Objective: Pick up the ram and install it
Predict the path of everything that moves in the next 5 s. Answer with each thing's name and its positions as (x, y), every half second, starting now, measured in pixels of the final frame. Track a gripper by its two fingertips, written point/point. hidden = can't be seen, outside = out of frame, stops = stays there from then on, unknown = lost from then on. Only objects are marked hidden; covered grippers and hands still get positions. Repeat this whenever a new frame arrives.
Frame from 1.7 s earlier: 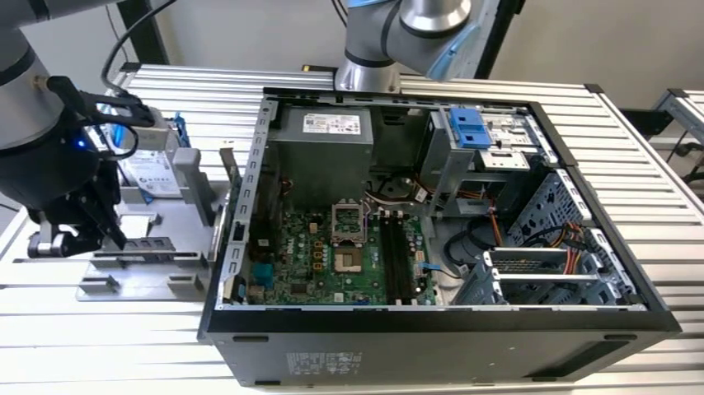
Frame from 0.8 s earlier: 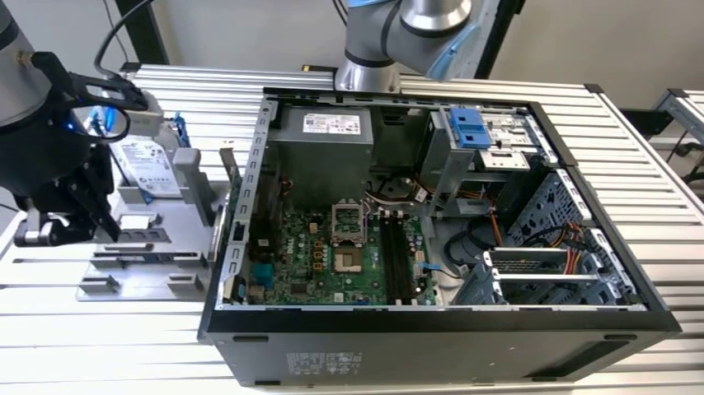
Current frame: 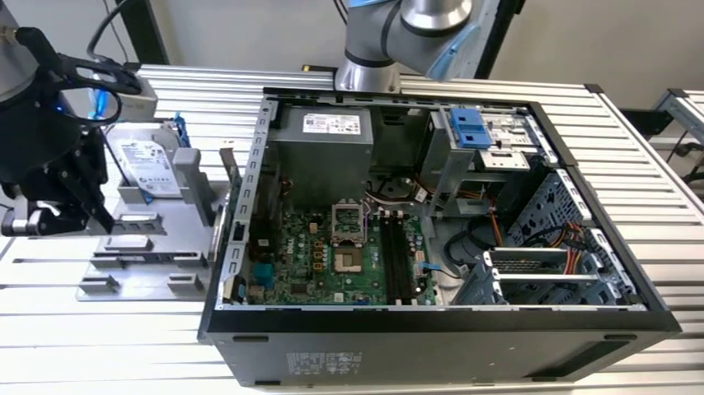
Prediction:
RAM stick: (107, 227) (100, 222) (94, 218) (88, 213) (83, 207) (79, 202) (75, 197) (77, 197) (86, 197) (92, 197) (96, 197)
gripper: (102, 229)/(102, 229) (98, 224)/(98, 224) (94, 218)/(94, 218) (90, 213)/(90, 213) (85, 207)/(85, 207) (81, 201)/(81, 201) (78, 196)/(78, 196) (78, 196)/(78, 196) (87, 196)/(87, 196) (99, 196)/(99, 196) (101, 196)/(101, 196)

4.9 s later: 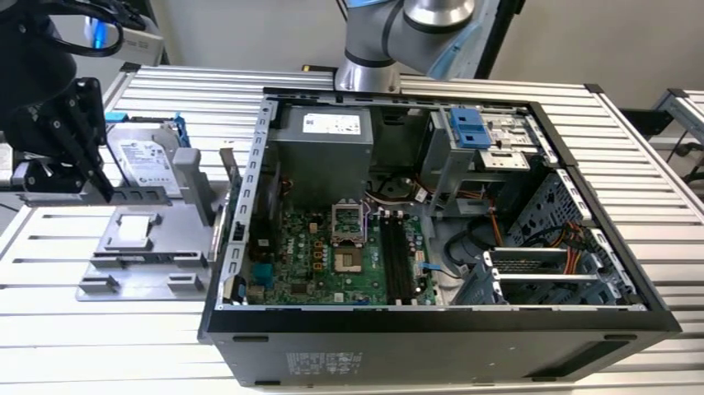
RAM stick: (96, 197) (98, 196) (100, 194) (103, 192) (112, 191) (128, 191) (145, 191) (162, 191) (180, 191) (199, 191) (215, 191)
gripper: (101, 196)/(101, 196) (98, 192)/(98, 192) (96, 190)/(96, 190) (100, 189)/(100, 189) (116, 190)/(116, 190) (134, 190)/(134, 190) (153, 190)/(153, 190) (170, 190)/(170, 190) (187, 190)/(187, 190) (204, 190)/(204, 190) (222, 190)/(222, 190)

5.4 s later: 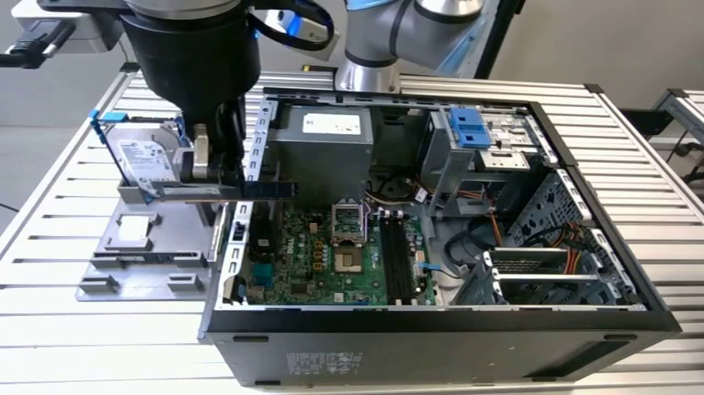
RAM stick: (227, 191) (241, 191) (257, 191) (274, 191) (291, 191) (309, 191) (328, 191) (344, 191) (357, 191) (368, 191) (378, 191)
gripper: (234, 190)/(234, 190) (249, 191)/(249, 191) (264, 191)/(264, 191) (280, 191)/(280, 191) (300, 192)/(300, 192) (321, 192)/(321, 192) (338, 192)/(338, 192) (354, 192)/(354, 192) (367, 192)/(367, 192) (377, 192)/(377, 192) (385, 192)/(385, 192)

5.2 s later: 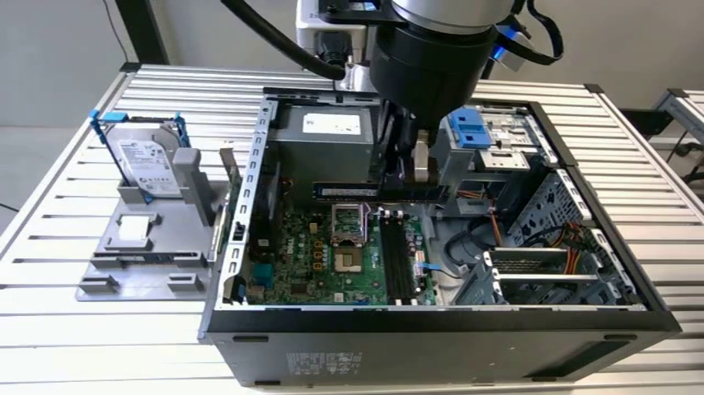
RAM stick: (382, 191) (394, 191) (407, 191) (420, 191) (432, 191) (441, 191) (445, 188) (447, 185) (447, 182) (446, 177) (446, 172)
gripper: (388, 192)/(388, 192) (394, 192)/(394, 192) (406, 192)/(406, 192) (419, 192)/(419, 192) (431, 192)/(431, 192) (442, 192)/(442, 192) (446, 190)/(446, 190) (448, 186)/(448, 186) (449, 183)/(449, 183) (448, 179)/(448, 179) (449, 174)/(449, 174)

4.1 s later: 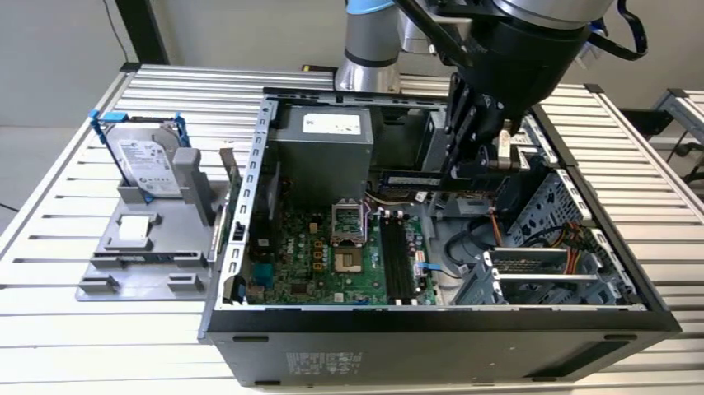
RAM stick: (447, 181) (446, 176) (446, 172) (445, 167) (447, 165) (448, 163) stops
gripper: (449, 182)/(449, 182) (448, 178)/(448, 178) (449, 174)/(449, 174) (449, 168)/(449, 168) (448, 163)/(448, 163) (453, 160)/(453, 160) (455, 160)/(455, 160) (456, 161)/(456, 161) stops

